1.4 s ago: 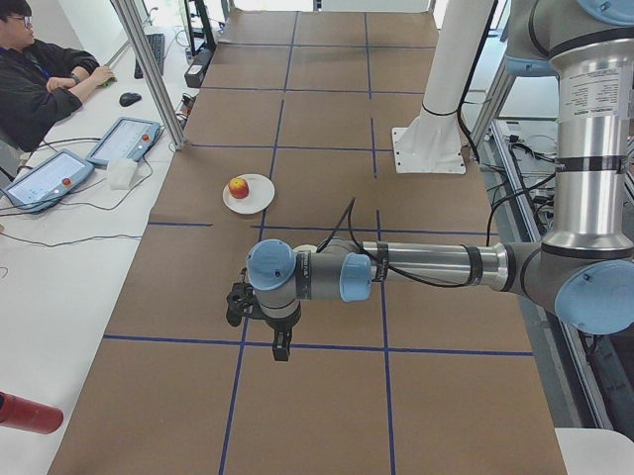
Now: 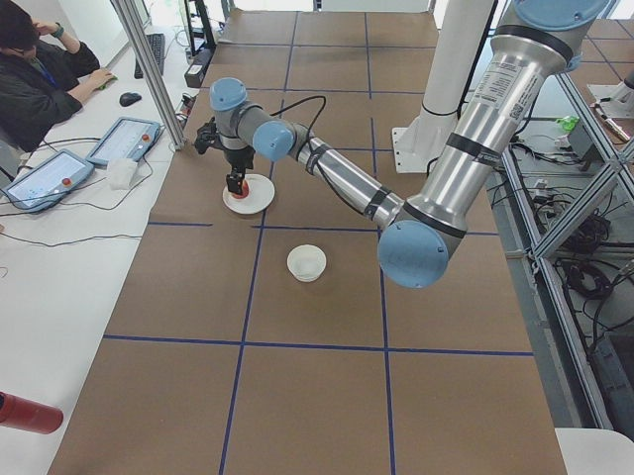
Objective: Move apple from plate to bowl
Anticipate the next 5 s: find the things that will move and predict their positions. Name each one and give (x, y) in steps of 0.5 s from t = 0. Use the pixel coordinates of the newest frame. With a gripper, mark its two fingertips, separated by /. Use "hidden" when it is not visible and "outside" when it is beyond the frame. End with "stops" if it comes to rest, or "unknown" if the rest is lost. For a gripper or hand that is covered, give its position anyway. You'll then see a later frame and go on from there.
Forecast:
red-yellow apple: (239, 188) (239, 188) (239, 188) (239, 188) (239, 188) (237, 186) (241, 188) (263, 201) (284, 214) (291, 243) (296, 253)
black robot gripper: (235, 194)/(237, 189) (232, 192)/(234, 187) (229, 191)/(231, 185) (227, 189)/(229, 183) (231, 194)/(233, 186) (233, 194)/(236, 185) (241, 198)/(244, 188) (265, 213)/(267, 203) (288, 228)/(290, 217) (295, 258)/(297, 246) (300, 268)/(302, 256)

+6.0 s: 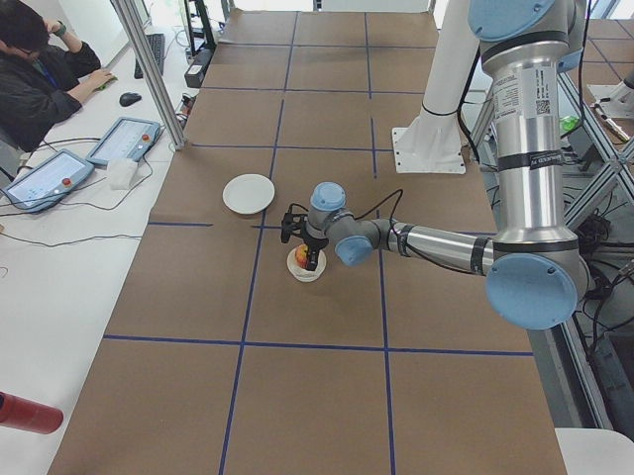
black robot gripper: (310, 270)/(312, 259) (294, 257)/(296, 249) (277, 245)/(279, 238) (259, 245)/(261, 240) (237, 281)/(239, 275) (260, 331)/(261, 325) (280, 370)/(281, 364) (283, 371)/(284, 365) (286, 373)/(287, 366) stops

